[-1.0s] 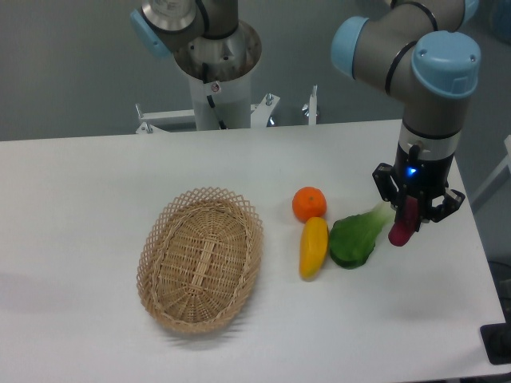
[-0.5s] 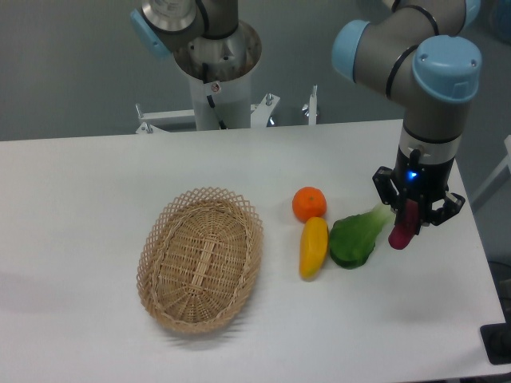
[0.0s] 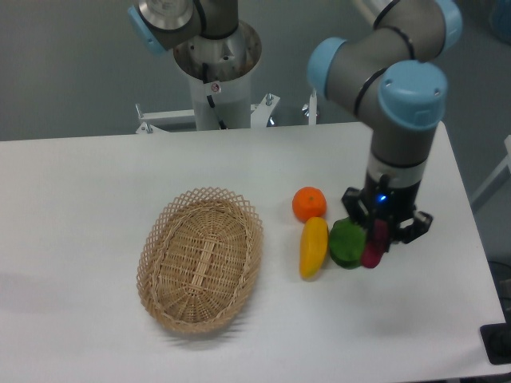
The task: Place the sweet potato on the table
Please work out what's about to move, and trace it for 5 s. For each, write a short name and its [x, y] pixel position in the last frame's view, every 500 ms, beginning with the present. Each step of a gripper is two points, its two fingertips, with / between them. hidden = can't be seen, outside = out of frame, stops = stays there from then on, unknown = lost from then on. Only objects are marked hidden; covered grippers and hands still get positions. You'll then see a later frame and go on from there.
purple sweet potato: [376, 241] [330, 291] [316, 308] [308, 316] [304, 315] [302, 312] [303, 313] [304, 316] stops
gripper: [387, 246]/[374, 241] [338, 292]/[325, 288] [327, 322]/[315, 320] [318, 322]/[306, 320] [316, 320]/[304, 317] [313, 315]/[301, 312] [318, 317]/[297, 311] [337, 322]/[292, 313] [360, 321]/[307, 321] [445, 270]/[382, 278] [472, 210]/[409, 201]

